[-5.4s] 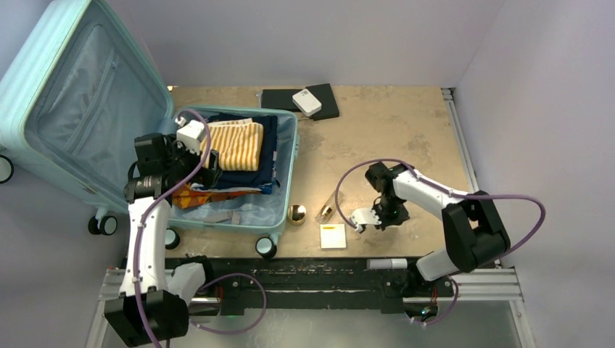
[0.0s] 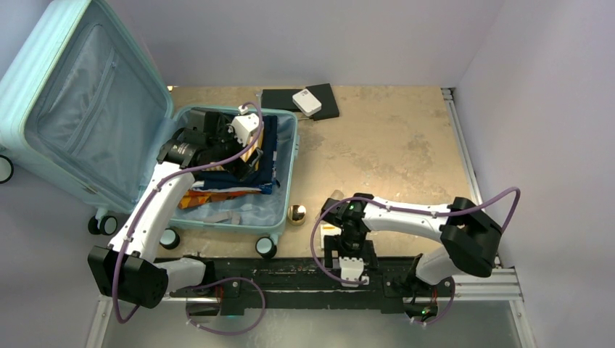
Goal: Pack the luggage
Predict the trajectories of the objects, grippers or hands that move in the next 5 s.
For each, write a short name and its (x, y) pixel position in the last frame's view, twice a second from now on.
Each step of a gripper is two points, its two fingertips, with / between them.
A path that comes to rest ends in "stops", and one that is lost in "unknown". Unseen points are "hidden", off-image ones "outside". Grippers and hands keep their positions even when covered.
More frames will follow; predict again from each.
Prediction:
robot's left gripper: (235, 147)/(255, 169) (237, 148)/(257, 170) (248, 156)/(265, 179) (282, 187)/(286, 206) (305, 221)/(305, 223) (322, 248)/(315, 267) (328, 244)/(319, 262) (322, 245)/(309, 265) (330, 240)/(319, 260) stops
robot's right gripper: (358, 260)/(329, 258) (358, 260)/(329, 259) (361, 265)/(333, 262) (356, 261)/(331, 248) (369, 229)/(365, 223) (374, 206)/(371, 194) (376, 204)/(375, 201) (370, 232)/(370, 232) (364, 243)/(363, 243) (364, 253)/(364, 253) (359, 269)/(359, 269)

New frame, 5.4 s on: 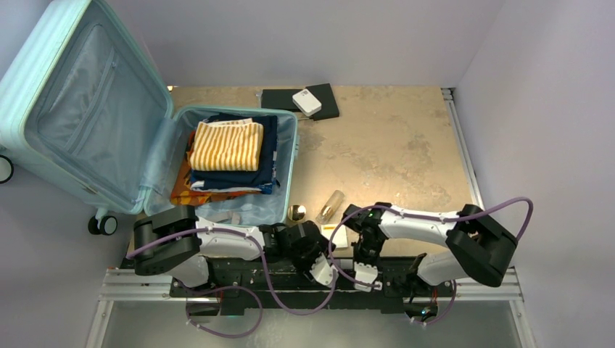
robot's left gripper: (328, 244)/(317, 262) (322, 243)/(313, 260) (329, 236)/(320, 255) (331, 230)/(323, 249) (327, 232)/(318, 251) (327, 241)/(316, 259) (327, 244)/(317, 262) (329, 245)/(318, 263) (328, 243)/(319, 262) (327, 244)/(318, 263) (326, 238)/(318, 258)
robot's right gripper: (356, 269)/(356, 269) (350, 268)/(350, 268) (336, 255)/(336, 255) (344, 246)/(340, 244) (365, 253)/(348, 247) (362, 265)/(341, 259) (355, 263)/(333, 255) (354, 265)/(334, 257) (355, 264)/(335, 255) (354, 262)/(335, 251) (354, 259)/(335, 247)

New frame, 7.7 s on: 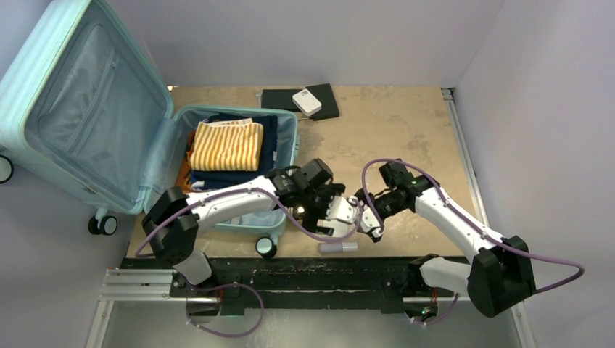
lavender cylindrical tube: (338, 247) (338, 248) (337, 249) (337, 249) (334, 247) (328, 241) (277, 190) (261, 191) (261, 199) (261, 205) (261, 211)
robot's left gripper: (332, 202)/(324, 231) (303, 140)/(310, 172) (213, 114)/(240, 138) (205, 125)/(233, 147) (204, 126)/(233, 147) (205, 127)/(234, 148) (200, 124)/(233, 141) (180, 119)/(217, 130) (150, 112)/(193, 118) (138, 108)/(182, 115) (147, 127)/(188, 135)
robot's right gripper: (356, 230)/(343, 208) (357, 226)/(346, 198) (337, 247)/(322, 221) (335, 265)/(323, 243) (333, 259)/(326, 245) (328, 253)/(325, 245) (270, 189)/(268, 180) (256, 200)/(255, 192) (257, 215)/(255, 189) (265, 180)/(268, 144) (322, 153)/(334, 123)

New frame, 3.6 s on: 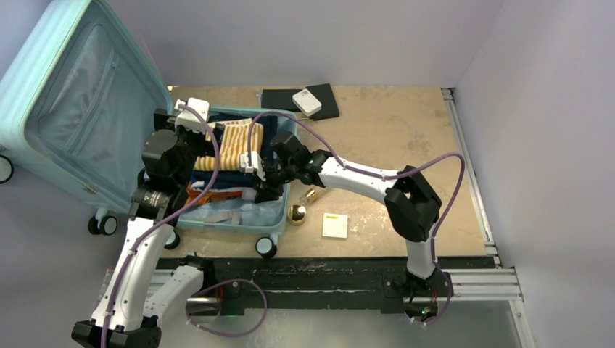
lavender cylindrical tube: (260, 194) (261, 200) (261, 206) stops
clear bottle with gold cap: (316, 191) (316, 191) (316, 191) (316, 191) (316, 191) (317, 191) (317, 189) (305, 188) (275, 192) (249, 199) (251, 216)
robot's left gripper: (176, 118)/(214, 128) (147, 111)/(190, 117) (141, 110)/(184, 117) (147, 131)/(188, 138) (182, 148)/(217, 161) (191, 159)/(224, 171) (190, 159)/(223, 170) (185, 155)/(219, 165) (172, 141)/(209, 152) (133, 144)/(179, 149) (134, 151)/(179, 155)
robot's right gripper: (255, 201)/(254, 193) (258, 215)/(256, 189) (271, 168)/(278, 131) (329, 162)/(340, 133) (328, 187)/(332, 159) (325, 193)/(315, 168) (322, 194)/(316, 184) (329, 175)/(328, 166) (269, 161)/(269, 150) (250, 208)/(250, 200) (257, 219)/(253, 193)

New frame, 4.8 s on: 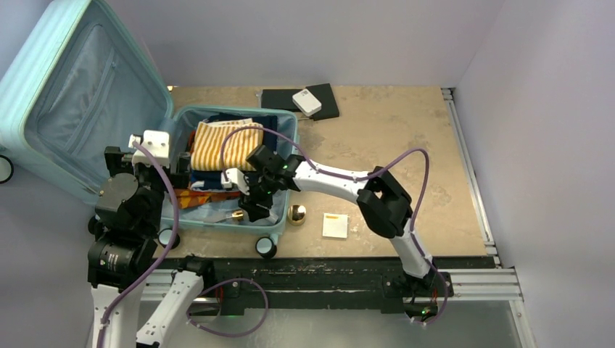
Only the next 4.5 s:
white square box with orange label: (334, 226) (334, 226) (334, 226) (334, 226) (334, 226) (335, 225) (328, 206) (304, 182) (268, 201) (269, 204)
robot's left gripper: (133, 150)/(178, 154) (125, 150)/(172, 154) (129, 150)/(176, 156) (138, 152)/(183, 159) (140, 152)/(184, 159) (141, 152)/(185, 159) (143, 155)/(186, 161) stops
robot's right gripper: (251, 219)/(251, 205) (280, 176)/(278, 144) (326, 209)/(327, 180) (331, 220)/(331, 193) (334, 236)/(333, 209) (334, 238)/(335, 212) (334, 232)/(334, 213) (291, 176)/(293, 151) (268, 211)/(267, 191) (267, 216)/(265, 191)

